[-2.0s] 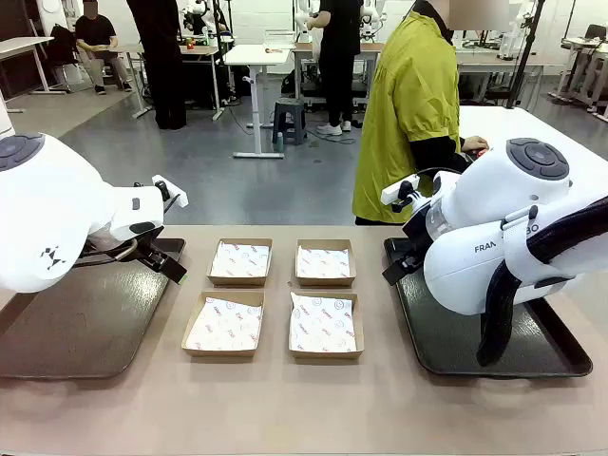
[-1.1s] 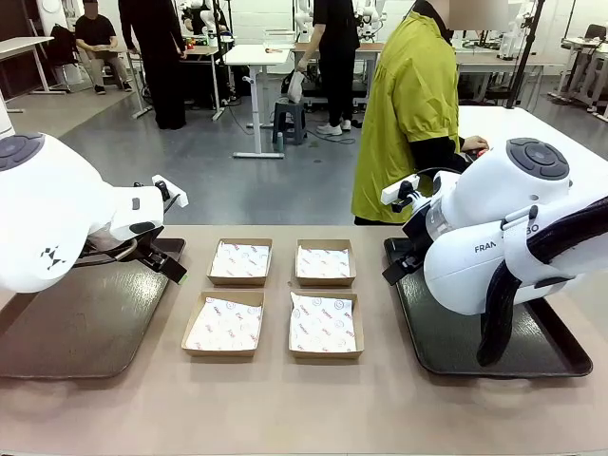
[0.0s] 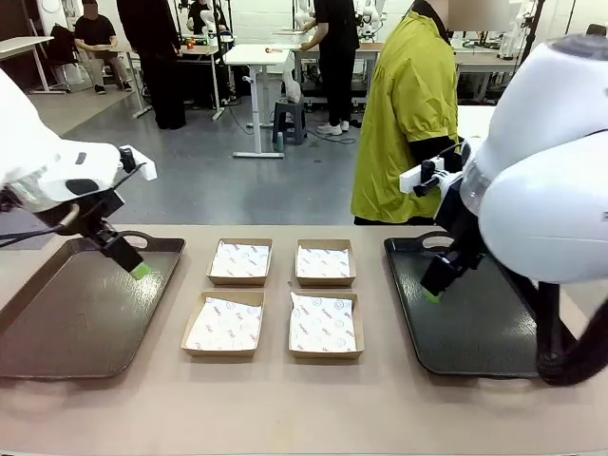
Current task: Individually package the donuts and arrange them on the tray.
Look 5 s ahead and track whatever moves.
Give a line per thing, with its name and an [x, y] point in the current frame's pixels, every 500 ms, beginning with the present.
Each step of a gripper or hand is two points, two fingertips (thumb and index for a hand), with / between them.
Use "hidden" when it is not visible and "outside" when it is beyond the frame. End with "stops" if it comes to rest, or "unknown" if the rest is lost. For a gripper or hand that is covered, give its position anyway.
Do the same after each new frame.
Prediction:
small black serving tray: hidden hidden hidden [481, 151] [426, 152] [371, 152] [321, 154] [288, 168] [279, 181] [267, 189] [262, 195]
red glazed donut: hidden hidden hidden [466, 136] [424, 138] [381, 140] [342, 142] [318, 157] [312, 167] [296, 173] [292, 177]
chocolate donut with colorful sprinkles: hidden hidden hidden [494, 155] [426, 153] [358, 152] [297, 151] [260, 163] [248, 177] [237, 189] [231, 196]
yellow glazed donut: hidden hidden hidden [456, 148] [401, 145] [347, 142] [298, 140] [272, 150] [260, 162] [241, 171] [237, 177]
chocolate donut with brown crumbs: hidden hidden hidden [505, 142] [450, 147] [394, 152] [344, 156] [310, 173] [305, 187] [298, 194] [294, 198]
hand on the left: outside outside outside [457, 161]/[452, 168] [392, 153]/[387, 161] [327, 146]/[321, 154] [269, 140]/[263, 149] [241, 148]/[233, 154] [224, 159]/[215, 166] [202, 171]/[195, 180] [197, 180]/[190, 187]
hand on the right: outside outside outside [478, 130]/[485, 130] [441, 137]/[448, 139] [404, 143]/[412, 147] [371, 149]/[379, 155] [350, 168]/[358, 173] [349, 179]/[356, 183] [335, 182]/[343, 186] [331, 185]/[338, 189]
robot's left gripper: [142, 274]/[114, 250] [133, 276]/[105, 251] [132, 247]/[110, 247] [56, 201]/[73, 240] [19, 225]/[33, 268] [5, 232]/[13, 273] stops
robot's right gripper: [469, 267]/[433, 297] [480, 270]/[443, 301] [477, 256]/[443, 261] [544, 244]/[550, 209] [584, 310]/[595, 273] [591, 311]/[598, 275] stops

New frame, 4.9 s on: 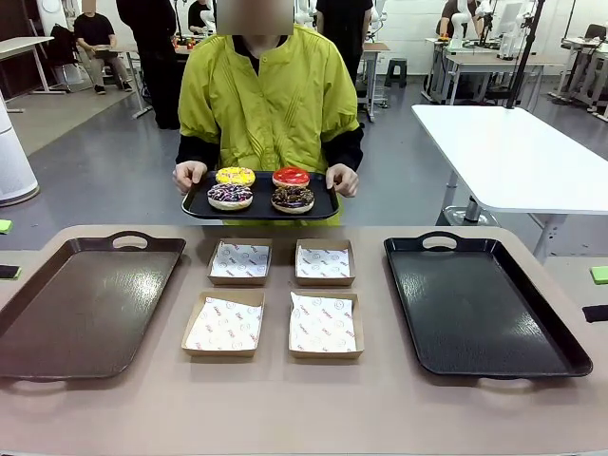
small black serving tray: [260, 196] [267, 190] [283, 183] [287, 180] [289, 176] stops
red glazed donut: [291, 179] [295, 173] [311, 167] [314, 164] [315, 162] stops
chocolate donut with colorful sprinkles: [230, 197] [237, 191] [254, 184] [257, 179] [260, 175] stops
yellow glazed donut: [236, 178] [241, 172] [257, 167] [262, 163] [264, 161] stops
chocolate donut with brown crumbs: [293, 199] [297, 193] [313, 186] [316, 182] [318, 178] stops
hand on the left: [196, 180]/[188, 188] [203, 176]/[196, 182] [221, 171]/[214, 178] [226, 166]/[219, 174] [228, 164]/[221, 171] [230, 162]/[222, 169] stops
hand on the right: [330, 186]/[337, 190] [334, 180]/[343, 183] [349, 175]/[356, 178] [351, 172]/[359, 176] [351, 171]/[359, 175] [351, 169]/[359, 174] [351, 169]/[359, 174] [353, 168]/[361, 174] outside outside outside
robot's right gripper: [589, 315]/[595, 278] [589, 315]/[595, 278] [589, 315]/[595, 278] [570, 287]/[569, 248] [478, 195]/[449, 161] [426, 210]/[387, 196] [409, 215]/[368, 203] [410, 219]/[370, 207] [390, 232]/[351, 226] [369, 247]/[331, 244] [360, 258]/[339, 256]

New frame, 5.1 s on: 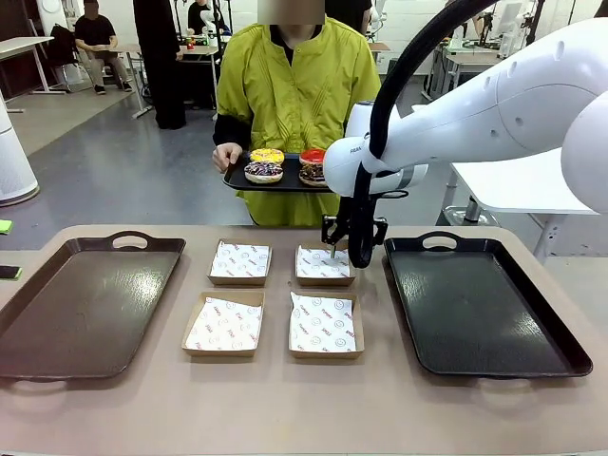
small black serving tray: [292, 173] [290, 173] [289, 173] [289, 172] [290, 173] [291, 178] [290, 180] [294, 184] [295, 186] [291, 184] [279, 181]
red glazed donut: [315, 159] [315, 158] [314, 157] [313, 157] [314, 157] [314, 160] [313, 162] [312, 159] [317, 193] [319, 200] [336, 199]
chocolate donut with colorful sprinkles: [263, 172] [263, 172] [262, 172] [260, 171] [263, 173] [262, 181] [261, 184] [267, 188] [270, 190] [264, 188] [251, 183]
yellow glazed donut: [267, 158] [266, 157] [266, 156] [265, 156] [266, 157] [265, 163] [265, 166] [268, 169] [270, 171] [265, 170] [253, 168]
chocolate donut with brown crumbs: [318, 175] [317, 175] [316, 175] [315, 174] [317, 175] [317, 180] [316, 181] [322, 184] [324, 185] [318, 183] [305, 180]
paper-lined cardboard box: [325, 262] [326, 262] [325, 256] [321, 240] [324, 199] [323, 199] [323, 199] [323, 199] [323, 200] [322, 202] [341, 200]
hand on the left: [233, 162]/[225, 169] [232, 161]/[224, 169] [231, 160]/[223, 168] [230, 160]/[222, 167] [234, 150]/[218, 164] [309, 155]/[325, 158] [310, 163]/[329, 163] [301, 161]/[324, 156] [295, 188]/[325, 184] [263, 181]/[279, 184] [215, 170]/[206, 184]
robot's right gripper: [351, 259]/[345, 259] [355, 258]/[345, 257] [351, 255]/[351, 255] [351, 229]/[350, 229] [354, 189]/[354, 189] stops

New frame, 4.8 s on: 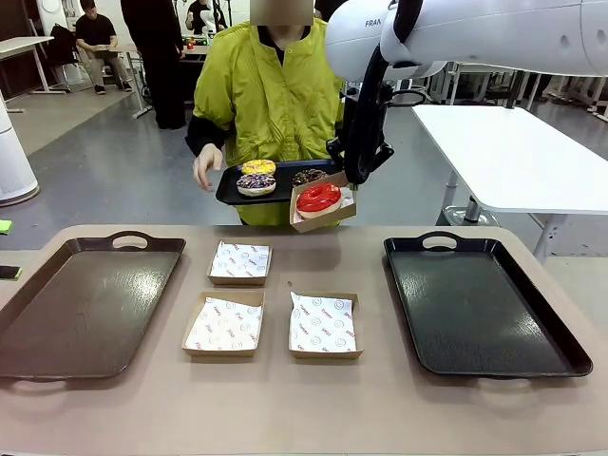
small black serving tray: [284, 181] [271, 180] [271, 180] [283, 180] [289, 179] [295, 179] stops
red glazed donut: [319, 200] [360, 198] [425, 216] [430, 232] [431, 233] [431, 234] [428, 238] [424, 244] [420, 256] [423, 265] [423, 265]
chocolate donut with colorful sprinkles: [257, 184] [242, 181] [242, 181] [256, 180] [261, 180] [267, 180] stops
yellow glazed donut: [258, 169] [245, 166] [245, 166] [257, 165] [264, 164] [270, 163] stops
chocolate donut with brown crumbs: [311, 180] [297, 180] [298, 180] [312, 180] [317, 181] stops
paper-lined cardboard box: [322, 202] [369, 198] [437, 217] [441, 232] [441, 232] [442, 233] [439, 238] [435, 244] [429, 257] [431, 268] [431, 268]
hand on the left: [218, 168]/[208, 187] [210, 172]/[203, 179] [210, 172]/[203, 179] [222, 170]/[216, 177] [228, 169]/[222, 175] [235, 168]/[228, 174] stops
hand on the right: outside [332, 171]/[339, 177] [333, 172]/[340, 177] [346, 172]/[352, 178] [351, 172]/[358, 179] stops
robot's left gripper: [10, 233]/[19, 275] [52, 218]/[43, 257] [124, 220]/[89, 244] [177, 259]/[131, 265] [210, 296]/[162, 296] [218, 314]/[171, 313] [218, 311]/[172, 310] [214, 316]/[168, 317] [211, 327]/[181, 327] [206, 324]/[189, 324] [199, 325]/[196, 325]
robot's right gripper: [353, 188]/[353, 188] [395, 185]/[395, 185] [463, 204]/[463, 204] [467, 219]/[467, 219] [468, 221]/[468, 221] [468, 221]/[468, 221] [468, 221]/[468, 221] [460, 231]/[460, 231] [460, 242]/[445, 241] [463, 242]/[436, 240] [469, 240]/[431, 237]

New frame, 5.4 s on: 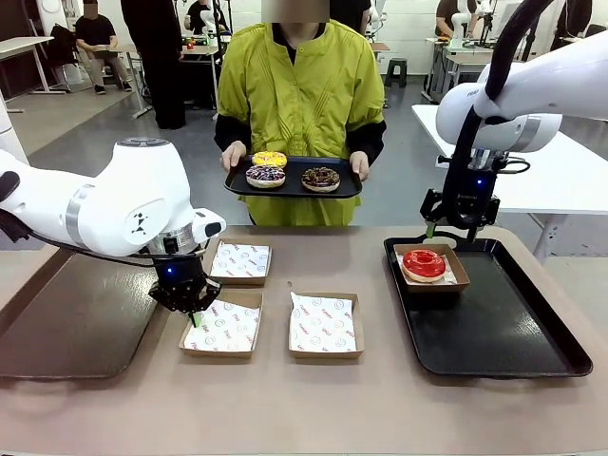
small black serving tray: [294, 177] [294, 176] [294, 176] [294, 175] [294, 175] [296, 176] [302, 176] [309, 175] [311, 174] [295, 176] [280, 176]
chocolate donut with colorful sprinkles: [265, 176] [265, 175] [265, 175] [266, 175] [266, 172] [260, 166] [246, 172] [237, 192] [229, 208] [229, 208] [192, 207]
yellow glazed donut: [269, 161] [269, 159] [269, 159] [269, 159] [270, 159] [272, 159] [277, 160] [284, 159] [285, 158] [267, 161] [254, 163]
chocolate donut with brown crumbs: [320, 180] [320, 179] [320, 178] [321, 177] [321, 177] [323, 178] [330, 179] [336, 178] [339, 177] [321, 177] [307, 177]
paper-lined cardboard box: [222, 324] [212, 272] [205, 228] [214, 215] [220, 207] [220, 207] [220, 207] [220, 208] [220, 209] [220, 209] [183, 208]
hand on the left: [234, 164]/[227, 171] [234, 161]/[227, 169] [240, 159]/[233, 168] [269, 160]/[260, 170] [286, 160]/[278, 170] [278, 159]/[272, 166] [266, 152]/[258, 157] [260, 136]/[251, 143] [252, 129]/[242, 137] [235, 160]/[228, 168] [222, 163]/[214, 170]
hand on the right: [355, 171]/[363, 178] [355, 171]/[363, 178] [356, 171]/[363, 177] [357, 170]/[364, 176] [357, 170]/[364, 176] [359, 171]/[365, 177] [364, 172]/[370, 177] [371, 171]/[377, 176] [372, 171]/[379, 176] [353, 169]/[361, 175] [340, 169]/[348, 175]
robot's left gripper: [196, 323]/[196, 323] [173, 271]/[173, 271] [178, 219]/[178, 219] [190, 203]/[189, 203] [191, 203]/[191, 203] [191, 202]/[191, 202] [191, 202]/[191, 202] [191, 202]/[191, 202] [191, 202]/[191, 202] [191, 203]/[191, 203] [149, 196]/[148, 196]
robot's right gripper: [470, 239]/[431, 235] [519, 218]/[491, 194] [566, 240]/[558, 201] [553, 262]/[548, 223] [553, 262]/[548, 222] [554, 262]/[548, 222] [554, 262]/[549, 222] [554, 262]/[549, 222] [554, 262]/[549, 222] [553, 261]/[548, 222] [504, 243]/[482, 206]

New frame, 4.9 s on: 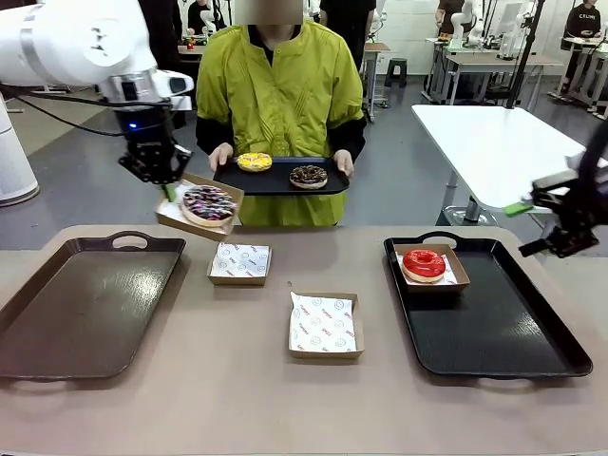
small black serving tray: [281, 176] [277, 179] [289, 177] [292, 175] [296, 174] stops
chocolate donut with colorful sprinkles: [208, 205] [125, 214] [126, 231] [127, 235] [128, 239] [131, 248] [133, 257] [133, 261] stops
yellow glazed donut: [255, 162] [252, 164] [261, 162] [266, 161] [270, 159] stops
chocolate donut with brown crumbs: [308, 177] [305, 179] [315, 178] [319, 176] [323, 175] stops
paper-lined cardboard box: [200, 206] [114, 214] [117, 231] [118, 235] [118, 239] [122, 248] [124, 257] [124, 262] stops
hand on the left: [222, 162]/[215, 170] [219, 165]/[211, 172] [230, 162]/[222, 170] [235, 160]/[227, 168] [239, 158]/[231, 166] stops
hand on the right: [341, 169]/[349, 175] [338, 171]/[346, 177] [349, 169]/[355, 175] [352, 168]/[359, 174] [356, 168]/[362, 173] [358, 167]/[364, 173] [358, 167]/[365, 173] [358, 166]/[365, 172] [359, 167]/[366, 173] outside outside
robot's left gripper: [168, 198]/[167, 199] [87, 209]/[86, 209] [90, 226]/[89, 226] [90, 226]/[89, 226] [91, 229]/[90, 229] [97, 246]/[96, 246] [100, 253]/[100, 253] [101, 258]/[101, 258] [119, 253]/[82, 256] stops
robot's right gripper: [520, 250]/[503, 213] [446, 234]/[410, 207] [416, 263]/[376, 246] [417, 262]/[377, 245] [413, 269]/[371, 254] [393, 300]/[348, 295] [388, 314]/[344, 310] [386, 321]/[341, 319] [368, 326]/[355, 325] [363, 325]/[359, 325] [361, 323]/[361, 323]

